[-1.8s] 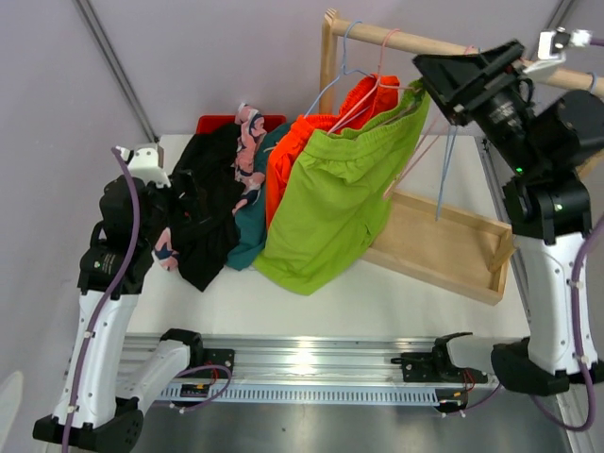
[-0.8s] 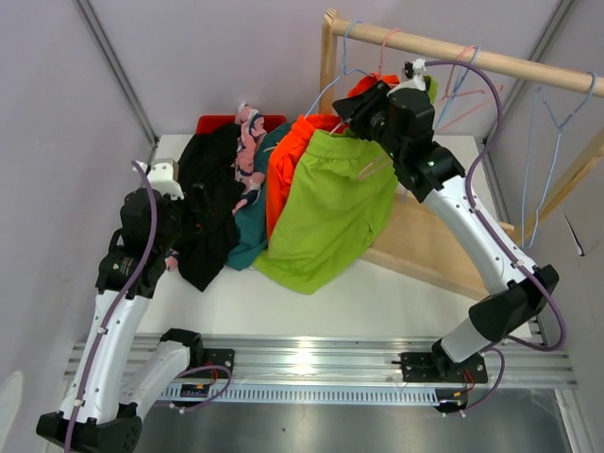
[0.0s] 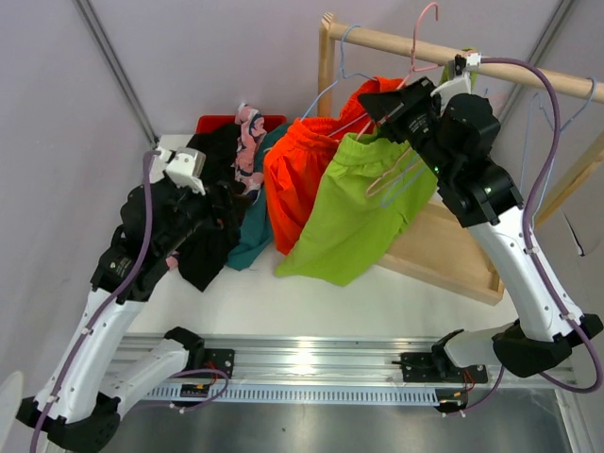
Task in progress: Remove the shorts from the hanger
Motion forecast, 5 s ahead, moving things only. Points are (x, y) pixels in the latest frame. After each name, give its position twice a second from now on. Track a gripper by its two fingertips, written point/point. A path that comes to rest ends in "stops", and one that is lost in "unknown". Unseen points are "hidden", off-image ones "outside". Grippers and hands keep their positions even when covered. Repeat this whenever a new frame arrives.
lime green shorts: (366, 193) (362, 198) (357, 203) (377, 215) (368, 220) (351, 236) (322, 261) (256, 251) (186, 218) (132, 195) (180, 184)
orange shorts: (321, 161) (322, 163) (323, 164) (323, 171) (322, 172) (324, 163) (328, 157) (318, 160) (317, 172) (317, 178) (323, 176)
pink wire hanger: (411, 83) (397, 90) (383, 97) (395, 121) (370, 137) (377, 124) (397, 106) (401, 101) (405, 127) (409, 142) (408, 140)
robot's left gripper: (215, 188)/(250, 198) (292, 188)/(307, 221) (337, 218)/(338, 221) (344, 298)/(344, 298) (358, 285)/(358, 285) (341, 214)/(341, 214) (274, 246)/(274, 246) (206, 203)/(206, 203) (140, 122)/(140, 122) (87, 59)/(87, 59) (155, 53)/(155, 53)
robot's right gripper: (360, 97)/(360, 98) (338, 108)/(338, 108) (335, 111)/(335, 111) (360, 103)/(360, 103) (346, 113)/(346, 113) (348, 118)/(348, 118) (371, 85)/(371, 85) (372, 82)/(372, 82) (374, 114)/(374, 114) (377, 128)/(377, 128) (375, 145)/(366, 176)

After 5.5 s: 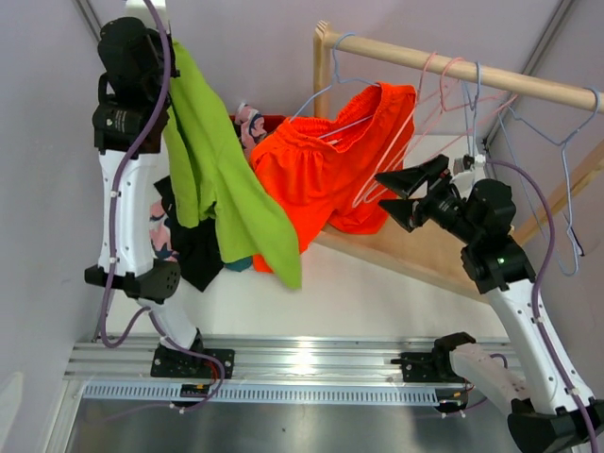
lime green shorts: (223, 174) (233, 199) (237, 208) stops
orange shorts: (328, 174) (328, 174) (328, 174) (328, 174) (328, 174) (328, 174) (328, 174) (331, 170) (342, 177) (340, 196) (339, 196)
blue wire hanger: (341, 103) (341, 103) (341, 103) (341, 103) (341, 103) (341, 103) (341, 103) (348, 96) (376, 94) (378, 104) (378, 106)
robot's left gripper: (155, 43)/(155, 43) (215, 101)/(247, 104) (189, 135)/(224, 134) (180, 189)/(217, 187) (182, 201)/(218, 199) (185, 202)/(220, 200) (186, 203)/(221, 201) (187, 203)/(222, 202) (233, 189)/(262, 211) (275, 210)/(285, 246) (305, 214)/(305, 214)
robot's right gripper: (377, 176)/(381, 201) (409, 205)/(427, 223) (414, 126)/(425, 128) (296, 98)/(320, 102) (277, 106)/(309, 108) (288, 104)/(323, 109) (277, 103)/(304, 108) (293, 109)/(293, 109) (320, 105)/(320, 105) (315, 124)/(315, 124) (320, 120)/(320, 120)

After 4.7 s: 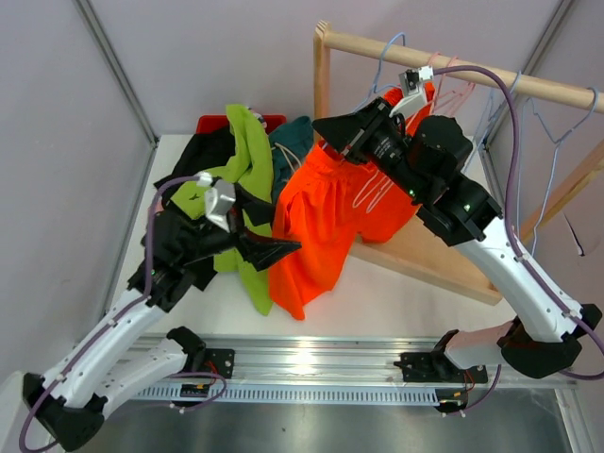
orange shorts: (338, 203) (340, 192) (326, 231) (336, 238) (331, 244) (239, 209) (242, 154) (267, 177) stops
pink wire hanger: (415, 135) (418, 135) (417, 135) (410, 134) (411, 135) (414, 137) (425, 138) (411, 137) (412, 125) stops
blue wire hanger: (376, 108) (379, 105) (364, 136) (345, 135) (326, 124) (348, 113) (382, 109) (373, 113) (363, 110) (367, 115) (379, 120)
robot's left gripper: (292, 213)/(301, 242) (300, 229)/(300, 229) (285, 284)/(285, 284) (310, 254)/(310, 254) (297, 204)/(298, 204) (199, 137)/(199, 137) (212, 52)/(213, 52) (214, 148)/(245, 143) (189, 160)/(224, 153) (199, 167)/(232, 161) (190, 167)/(226, 162)
robot's right gripper: (315, 122)/(315, 122) (322, 118)/(322, 118) (327, 120)/(328, 120) (322, 111)/(322, 111) (287, 111)/(287, 111) (317, 97)/(317, 97) (356, 90)/(356, 90) (347, 96)/(347, 96) (328, 85)/(328, 85) (332, 104)/(332, 111) (335, 121)/(350, 144)

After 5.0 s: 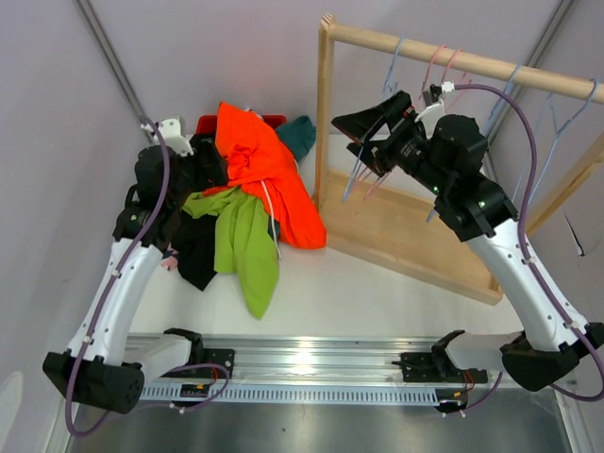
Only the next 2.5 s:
pink wire hanger: (411, 123) (421, 127) (421, 126) (433, 130) (414, 126) (419, 124)
blue wire hanger: (379, 120) (391, 119) (381, 118) (393, 118) (380, 119) (383, 115)
robot's left gripper: (190, 167)/(226, 162) (179, 183)/(217, 179) (174, 227)/(211, 225) (175, 237)/(211, 236) stops
robot's right gripper: (335, 121)/(350, 144) (365, 157)/(397, 172) (431, 236)/(457, 238) (447, 261)/(474, 264) (438, 259)/(467, 261) (436, 260)/(465, 260)

